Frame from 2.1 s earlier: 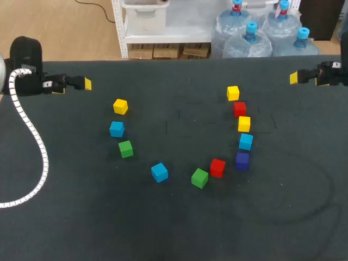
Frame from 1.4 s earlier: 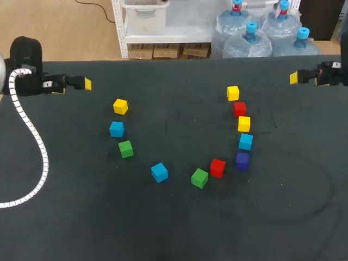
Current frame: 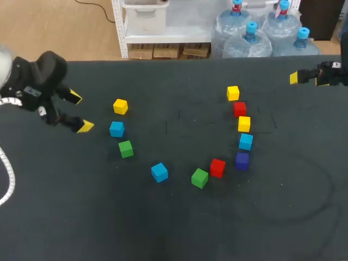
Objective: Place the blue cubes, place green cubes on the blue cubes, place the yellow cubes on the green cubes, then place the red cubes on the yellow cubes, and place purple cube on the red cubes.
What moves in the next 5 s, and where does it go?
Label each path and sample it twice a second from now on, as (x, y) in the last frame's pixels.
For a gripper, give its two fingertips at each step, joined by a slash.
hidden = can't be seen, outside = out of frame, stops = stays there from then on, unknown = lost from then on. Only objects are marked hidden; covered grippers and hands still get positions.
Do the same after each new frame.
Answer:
robot's left gripper: (79, 101)/(89, 126) (90, 109)/(84, 138) (96, 108)/(82, 136) (97, 108)/(83, 134) (100, 111)/(82, 137) (130, 122)/(103, 143) (152, 133)/(124, 152) (169, 147)/(139, 164) (171, 156)/(143, 172) (169, 162)/(144, 177) (166, 166)/(152, 174)

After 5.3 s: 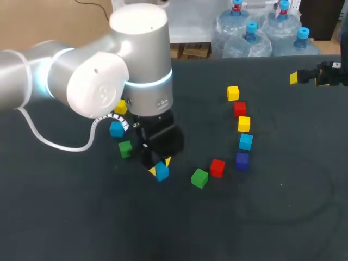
light blue cube: (161, 171) (163, 151) (172, 134) (182, 125) (186, 122) (185, 124) (184, 126) (183, 128) stops
robot's left gripper: (165, 166)/(156, 172) (164, 144)/(157, 151) (172, 128)/(169, 136) (183, 116)/(183, 123) (185, 117)/(185, 124) (182, 121)/(183, 128) (180, 122)/(181, 129) (180, 123)/(180, 130) (181, 123)/(181, 129) (181, 123)/(181, 130) (180, 119)/(182, 137)

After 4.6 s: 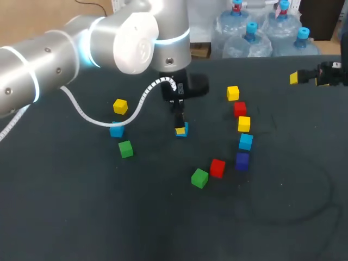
robot's left gripper: (181, 123)/(181, 131) (181, 118)/(182, 137) (184, 121)/(184, 132) (185, 123)/(185, 130) (186, 122)/(187, 131) (187, 119)/(187, 129) (189, 118)/(189, 130) (189, 108)/(187, 126) (160, 102)/(153, 121) (129, 112)/(120, 132) (125, 114)/(116, 135)

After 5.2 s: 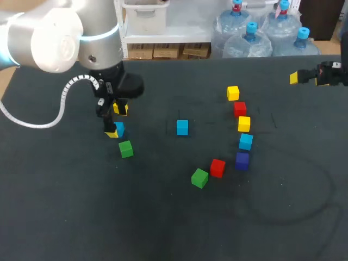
light blue cube: (117, 129) (117, 129) (117, 129) (119, 126) (131, 123) (145, 123) (156, 124) (160, 126) (163, 126) stops
robot's left gripper: (123, 115)/(114, 135) (120, 116)/(112, 136) (119, 123)/(115, 133) (120, 123)/(118, 130) (131, 116)/(130, 123) (147, 118)/(146, 125) (159, 118)/(158, 125) (162, 121)/(161, 128) (164, 121)/(164, 128) stops

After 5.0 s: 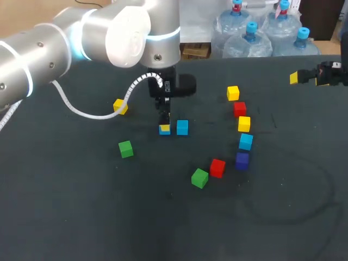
robot's left gripper: (166, 122)/(166, 129) (167, 123)/(167, 129) (166, 123)/(166, 129) (166, 123)/(166, 130) (166, 119)/(166, 131) (162, 104)/(158, 122) (131, 100)/(121, 119) (107, 101)/(95, 122) (104, 95)/(93, 118) stops
robot's right gripper: (293, 81)/(317, 83) (293, 81)/(317, 83) (293, 81)/(317, 83) (293, 81)/(317, 83) (293, 81)/(317, 83) (293, 81)/(317, 83) (293, 81)/(317, 83) (293, 81)/(317, 83) (293, 81)/(317, 83) (292, 82)/(316, 83) (274, 99)/(293, 85)

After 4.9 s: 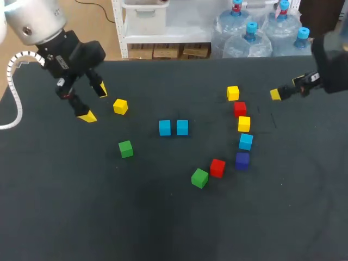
robot's right gripper: (274, 95)/(295, 84) (279, 100)/(290, 77) (283, 101)/(284, 72) (281, 105)/(281, 77) (277, 119)/(270, 90) (273, 126)/(255, 100) (272, 129)/(244, 108) (268, 134)/(238, 119) (270, 137)/(238, 126) (258, 140)/(239, 135) (255, 141)/(236, 136)

